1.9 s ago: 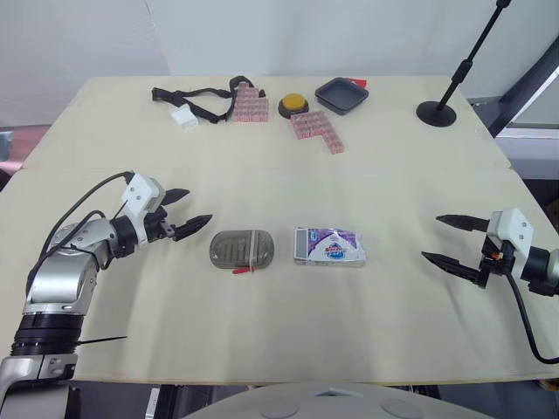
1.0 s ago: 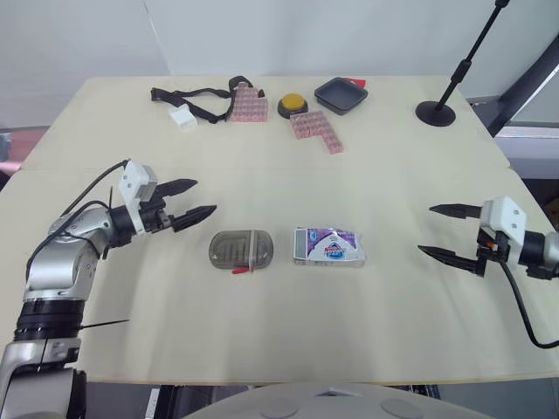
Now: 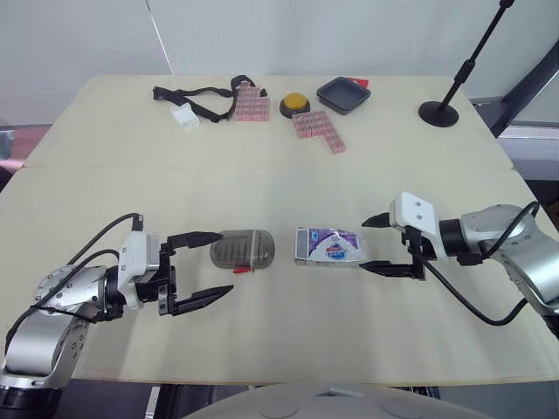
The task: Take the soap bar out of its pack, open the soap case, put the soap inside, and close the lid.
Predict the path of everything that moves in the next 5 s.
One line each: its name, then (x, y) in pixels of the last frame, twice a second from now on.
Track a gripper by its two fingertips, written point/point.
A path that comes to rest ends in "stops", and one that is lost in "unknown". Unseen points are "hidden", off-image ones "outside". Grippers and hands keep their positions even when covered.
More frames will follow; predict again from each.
purple and white soap pack: (330, 247) (330, 247) (329, 247) (328, 245) (327, 243) (339, 240) (363, 241) (379, 242) (438, 215) (459, 185) (454, 195)
pink soap bar: hidden hidden hidden hidden hidden (325, 241) (337, 243) stops
left gripper: (224, 236)/(234, 286) (227, 238)/(237, 290) (229, 240)/(239, 291) (230, 239)/(240, 289) (231, 240)/(242, 290) (232, 240)/(243, 289) (233, 239)/(244, 289) (233, 240)/(244, 291) (234, 240)/(244, 291) (235, 233)/(246, 283) (238, 233)/(250, 283)
right gripper: (362, 224)/(358, 265) (354, 228)/(348, 269) (350, 230)/(342, 268) (351, 230)/(342, 264) (353, 232)/(343, 259) (366, 229)/(358, 254) (389, 227)/(383, 254) (405, 228)/(401, 255) (472, 210)/(455, 234) (473, 187)/(454, 206) (465, 192)/(445, 212)

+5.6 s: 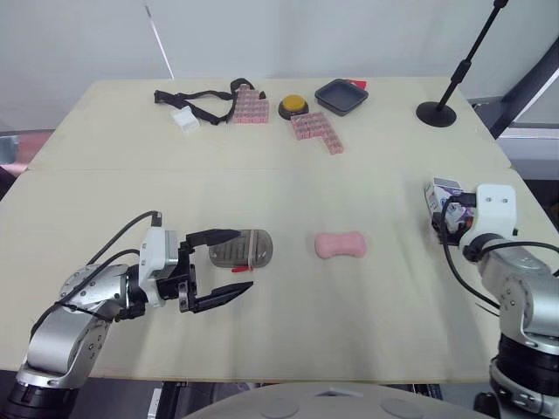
purple and white soap pack: (449, 206) (450, 207) (452, 207) (453, 208) (454, 208) (454, 209) (454, 209) (458, 210) (467, 215) stops
pink soap bar: (341, 244) (342, 244) (344, 244) (344, 244) (344, 244) (344, 244) (344, 244) (347, 244) (354, 246) stops
translucent gray soap case with red tab: (237, 250) (238, 249) (240, 247) (241, 248) (242, 250) (243, 250) (244, 247) (277, 229) (299, 220) stops
clear soap case lid: (263, 249) (264, 248) (266, 247) (267, 247) (268, 249) (270, 249) (271, 246) (306, 227) (329, 220) (334, 221) (334, 218)
gray slotted soap tray: (239, 250) (241, 249) (243, 247) (244, 248) (245, 250) (246, 250) (247, 247) (282, 229) (305, 221) stops
left gripper: (241, 233)/(254, 283) (238, 232)/(245, 280) (235, 230)/(236, 277) (237, 229)/(233, 272) (244, 231)/(238, 273) (248, 231)/(240, 272) (247, 228)/(242, 267) (280, 209)/(280, 250) (303, 199)/(304, 243) stops
right gripper: (455, 197)/(433, 219) (441, 217)/(429, 250) (426, 237)/(424, 280) (416, 245)/(419, 293) (413, 246)/(415, 295) (411, 247)/(414, 296) (411, 246)/(414, 294) (374, 218)/(369, 240) (332, 216)/(329, 218) (325, 219)/(320, 219) (327, 220)/(323, 220)

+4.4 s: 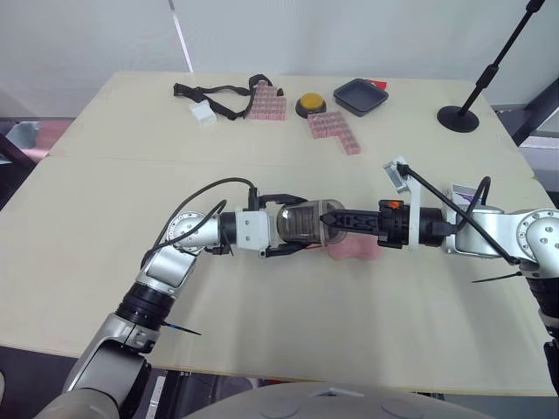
purple and white soap pack: (467, 215) (467, 215) (467, 215) (469, 216) (470, 216) (470, 216) (470, 216) hidden (456, 209) stops
translucent gray soap case with red tab: (303, 222) (302, 220) (299, 219) (295, 222) (293, 225) (293, 226) (294, 227) (290, 226) (280, 227) (273, 228) (270, 229)
clear soap case lid: (334, 222) (335, 218) (333, 217) (365, 219) (412, 216) (427, 217) (420, 223) (418, 224) (411, 219) (406, 217) (406, 217)
gray slotted soap tray: (309, 223) (308, 220) (306, 219) (303, 222) (300, 225) (301, 226) (302, 227) (297, 226) (287, 226) (286, 230) (291, 235)
left gripper: (308, 201)/(310, 244) (307, 198)/(309, 242) (304, 198)/(306, 242) (300, 201)/(302, 244) (297, 204)/(299, 246) (297, 205)/(299, 248) (298, 206)/(301, 248) (294, 205)/(296, 248) (284, 206)/(284, 247) (278, 208)/(275, 247) (275, 210)/(270, 248)
right gripper: (324, 218)/(320, 218) (327, 220)/(322, 220) (328, 219)/(324, 218) (361, 219)/(357, 218) (406, 215)/(402, 214) (419, 217)/(415, 216) (414, 212)/(409, 211) (403, 197)/(393, 218) (401, 218)/(393, 260) (401, 238)/(399, 285) (399, 242)/(397, 289)

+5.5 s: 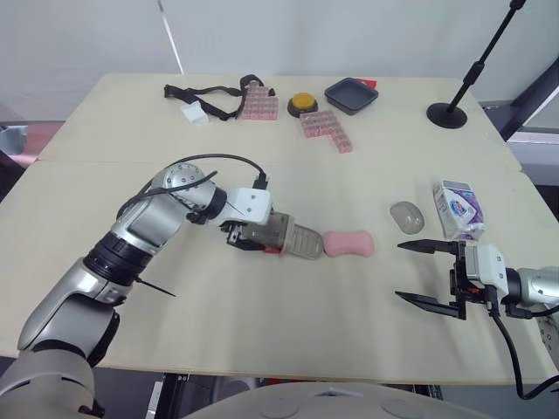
pink soap bar: (348, 244) (348, 244) (348, 244) (344, 243) (346, 244) (347, 244) (346, 244) (348, 239) (309, 216) (294, 232) (294, 238)
translucent gray soap case with red tab: (267, 230) (257, 233) (247, 236) stops
left gripper: (273, 212)/(265, 249) (264, 211)/(255, 250) (256, 211)/(246, 251) (252, 201)/(259, 242) (230, 214)/(243, 257) (238, 221)/(245, 268) (243, 222)/(249, 269) (241, 218)/(247, 264) (235, 217)/(241, 261) (234, 214)/(240, 258) (234, 212)/(239, 255)
right gripper: (397, 245)/(395, 292) (397, 245)/(396, 292) (398, 245)/(396, 292) (383, 217)/(380, 262) (350, 221)/(348, 263) (344, 224)/(340, 263) (346, 230)/(341, 258) (345, 230)/(341, 251) (307, 203)/(305, 227) (293, 219)/(289, 242) (293, 225)/(287, 248)

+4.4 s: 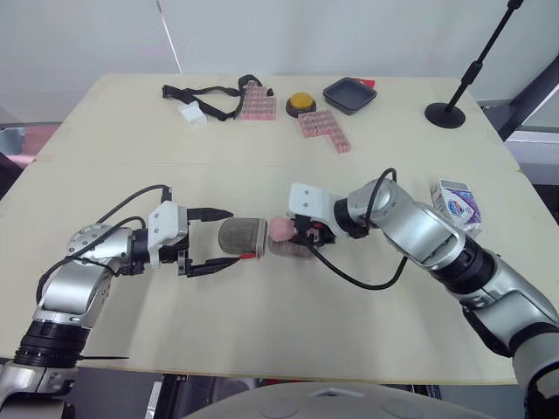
left gripper: (234, 215)/(240, 258) (234, 212)/(240, 256) (234, 211)/(240, 254) (236, 207)/(242, 250) (238, 208)/(239, 249) (241, 214)/(237, 253) (246, 218)/(238, 255) stops
right gripper: (293, 217)/(289, 241) (293, 224)/(287, 247) (294, 223)/(288, 248) (338, 222)/(329, 256) (373, 243)/(364, 285) (379, 256)/(372, 299) (380, 255)/(374, 299) (381, 256)/(375, 299) (357, 230)/(350, 274) (317, 216)/(309, 256) (302, 222)/(292, 257)

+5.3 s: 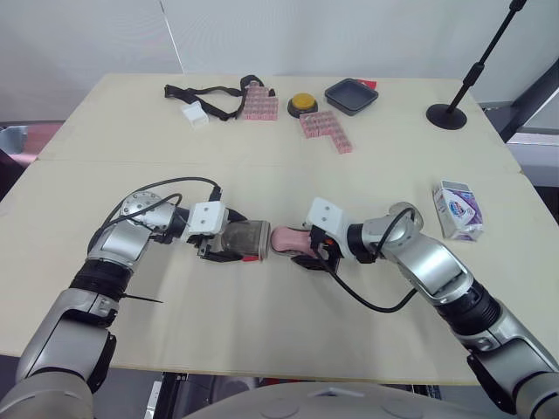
pink soap bar: (296, 241) (295, 236) (314, 240) (318, 239) (312, 240) (307, 240) (302, 240) (299, 239) (300, 237) (300, 234) (300, 230)
translucent gray soap case with red tab: (245, 239) (245, 240) (254, 240) (275, 239) (280, 241) (285, 241) (290, 242) (294, 240) (295, 238) (295, 234) (294, 231)
gray slotted soap tray: (295, 244) (294, 239) (314, 243) (318, 242) (312, 243) (307, 242) (302, 242) (300, 241) (301, 238) (301, 235) (301, 232)
left gripper: (247, 220)/(243, 258) (247, 221)/(243, 258) (256, 220)/(252, 258) (276, 219)/(274, 258) (281, 221)/(280, 260) (285, 220)/(284, 260) (290, 220)/(289, 260) (294, 219)/(293, 259) (295, 217)/(295, 257) (295, 214)/(295, 254) (294, 211)/(294, 251)
right gripper: (302, 225)/(291, 258) (301, 224)/(291, 251) (320, 226)/(315, 255) (324, 224)/(321, 255) (321, 224)/(319, 255) (332, 221)/(330, 254) (343, 217)/(340, 254) (344, 223)/(341, 247) (334, 232)/(331, 237) (336, 229)/(334, 234) (344, 228)/(341, 232)

